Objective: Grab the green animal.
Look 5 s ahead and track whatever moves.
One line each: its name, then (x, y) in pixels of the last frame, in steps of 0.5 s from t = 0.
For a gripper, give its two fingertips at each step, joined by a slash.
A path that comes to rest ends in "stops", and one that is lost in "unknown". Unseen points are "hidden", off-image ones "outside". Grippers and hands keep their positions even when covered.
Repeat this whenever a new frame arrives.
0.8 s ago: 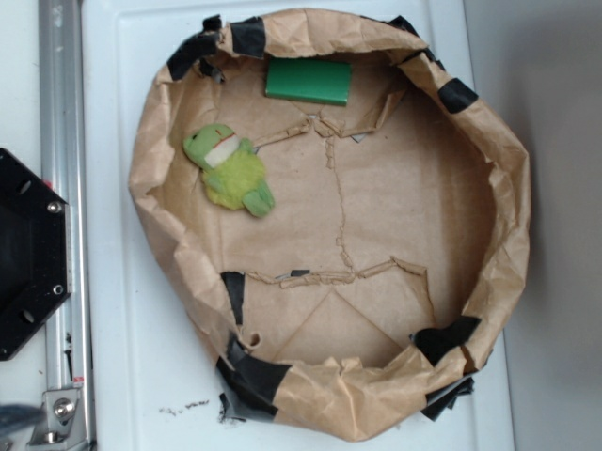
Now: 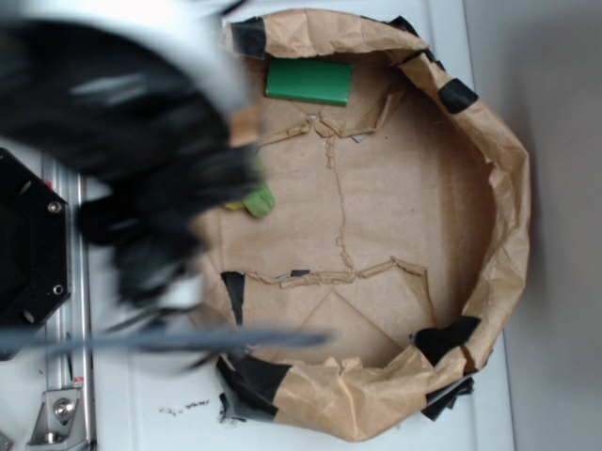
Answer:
green plush frog: (229, 169) (229, 169) (229, 169) (240, 160) (231, 164) (226, 166) (226, 165) (226, 165) (225, 165) (233, 156) (224, 158)
robot's right gripper: (178, 146)/(166, 273) (280, 144)/(240, 230) (284, 122)/(242, 192) (305, 91)/(267, 161) (307, 74)/(284, 123) (299, 83)/(291, 108) (323, 105)/(313, 139) (275, 115)/(245, 182) (261, 122)/(227, 190) (248, 101)/(217, 169) (223, 97)/(195, 150)

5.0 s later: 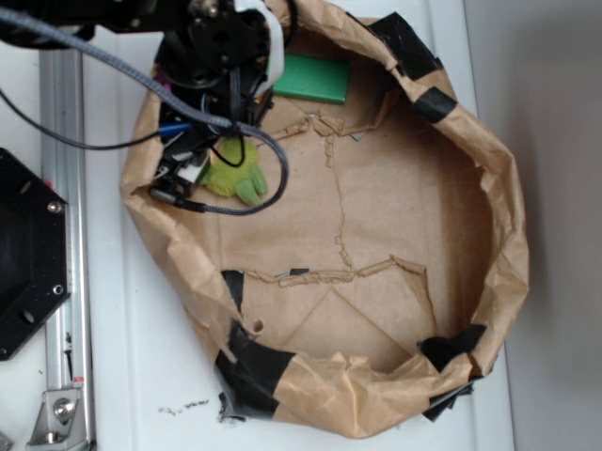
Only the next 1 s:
green plush frog: (224, 158) (244, 174) (312, 199)
robot's right gripper: (223, 97)/(195, 150) (255, 120)/(230, 175) (316, 149)/(291, 216)

